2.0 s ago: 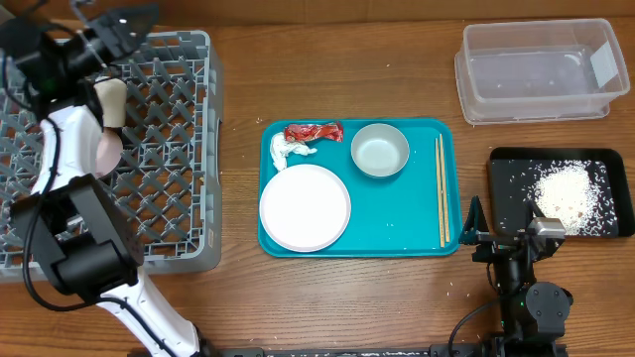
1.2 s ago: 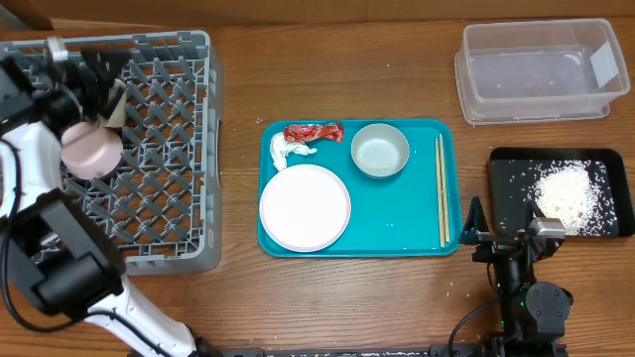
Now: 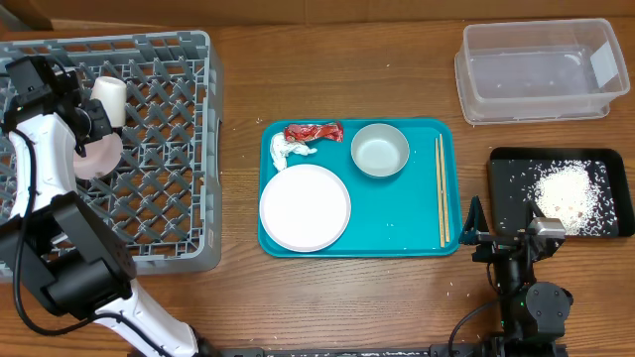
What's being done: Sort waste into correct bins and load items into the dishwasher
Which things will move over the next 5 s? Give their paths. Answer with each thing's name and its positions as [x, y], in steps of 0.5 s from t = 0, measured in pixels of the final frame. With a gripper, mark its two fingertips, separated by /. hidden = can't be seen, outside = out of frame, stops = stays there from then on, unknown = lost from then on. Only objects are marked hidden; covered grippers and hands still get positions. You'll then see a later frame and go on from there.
robot's left gripper: [95, 129]/[95, 129] [105, 125]/[105, 125] [113, 129]/[113, 129] [95, 78]/[95, 78] [128, 75]/[128, 75] [115, 89]/[115, 89] [87, 106]/[87, 106] [96, 73]/[96, 73] [120, 84]/[120, 84] [113, 92]/[113, 92] [114, 92]/[114, 92]

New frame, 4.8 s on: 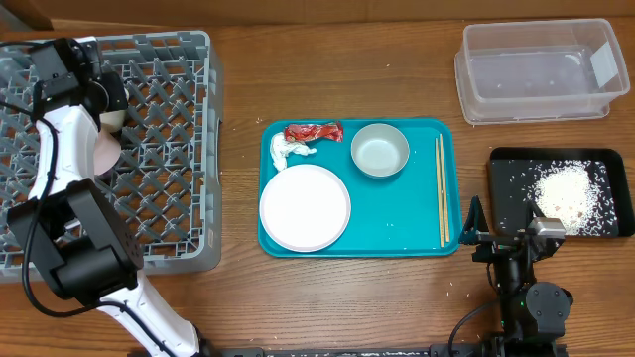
robot's left gripper: [109, 91]/[109, 91] [112, 92]/[112, 92] [53, 115]/[53, 115] [56, 114]/[56, 114] [86, 150]/[86, 150] [80, 139]/[81, 139] [83, 148]/[83, 148] [110, 111]/[123, 92] [183, 142]/[213, 113] [164, 145]/[204, 125] [195, 141]/[212, 135]

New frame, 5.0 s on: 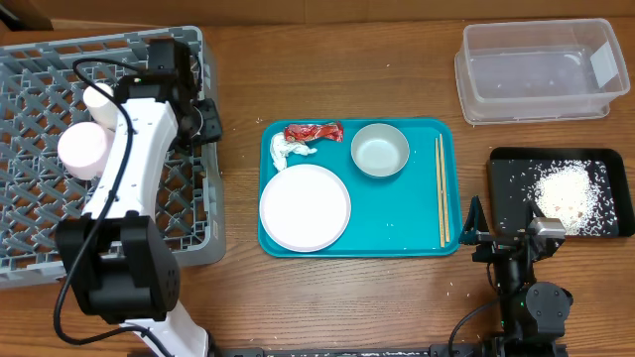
robot's left gripper: [195, 141]/[212, 135] [190, 146]/[208, 140] [206, 146]/[210, 145] [205, 153]/[209, 153] [205, 161]/[209, 161] [199, 161]/[225, 163] [209, 109]/[254, 105] [270, 111]/[292, 107] [261, 145]/[281, 140] [267, 162]/[284, 157] [270, 171]/[287, 165]

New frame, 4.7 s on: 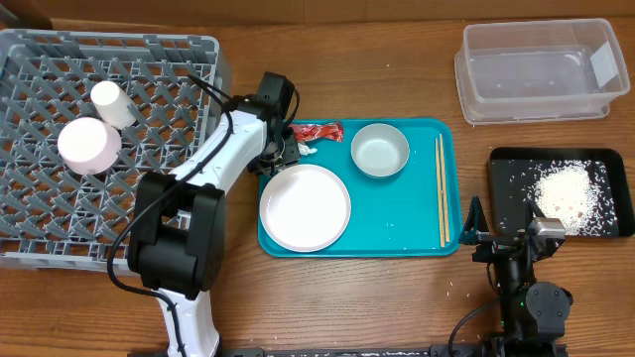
light grey bowl: [380, 150] [380, 150] [380, 150] [380, 150] [380, 150] [380, 150] hidden hidden [398, 141] [247, 76] [123, 108]
robot's left gripper: [269, 168]/[286, 162] [273, 175]/[292, 168] [280, 151]/[298, 145] [356, 142]/[379, 142] [391, 135]/[414, 146] [385, 160]/[404, 170] [384, 169]/[400, 177] [403, 175]/[403, 175] [434, 135]/[434, 135] [258, 57]/[258, 57] [107, 92]/[107, 92]

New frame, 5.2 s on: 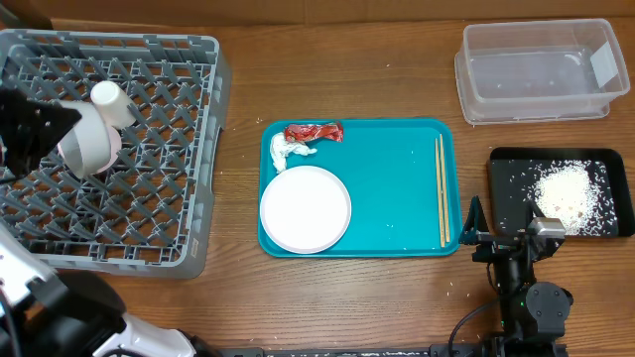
light grey bowl: [83, 138] [72, 157] [60, 177] [57, 186] [64, 198] [70, 208] [72, 211] [72, 213] [71, 216] stops
robot's left gripper: [80, 116]/[80, 116] [60, 144]/[60, 144] [32, 172]/[32, 172] [28, 184]/[24, 181] [52, 207]/[22, 177] [33, 217]/[6, 186] [4, 244]/[4, 244] [69, 175]/[69, 175] [59, 213]/[59, 213] [45, 233]/[45, 233] [90, 141]/[90, 141]

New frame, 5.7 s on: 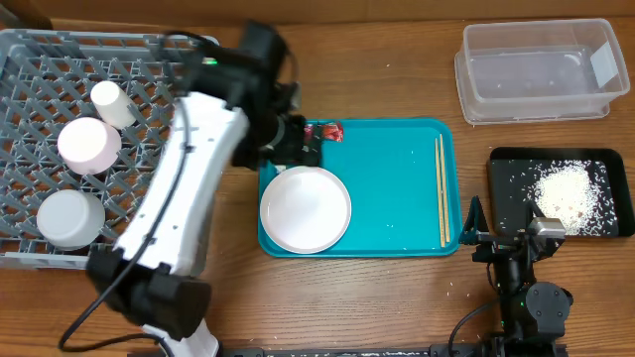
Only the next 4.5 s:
robot's left gripper: [265, 167]/[319, 164] [300, 191]/[357, 196] [310, 206]/[366, 214] [310, 206]/[367, 214] [303, 187]/[358, 196] [219, 168]/[273, 159] [160, 169]/[215, 154] [132, 161]/[185, 142] [89, 182]/[138, 151] [90, 181]/[139, 150]
robot's right gripper: [476, 198]/[528, 201] [476, 198]/[528, 201] [476, 198]/[528, 201] [476, 198]/[528, 201] [476, 198]/[528, 201] [476, 198]/[528, 201] [437, 221]/[438, 218] [451, 224]/[431, 230] [414, 184]/[440, 206] [345, 201]/[393, 202]

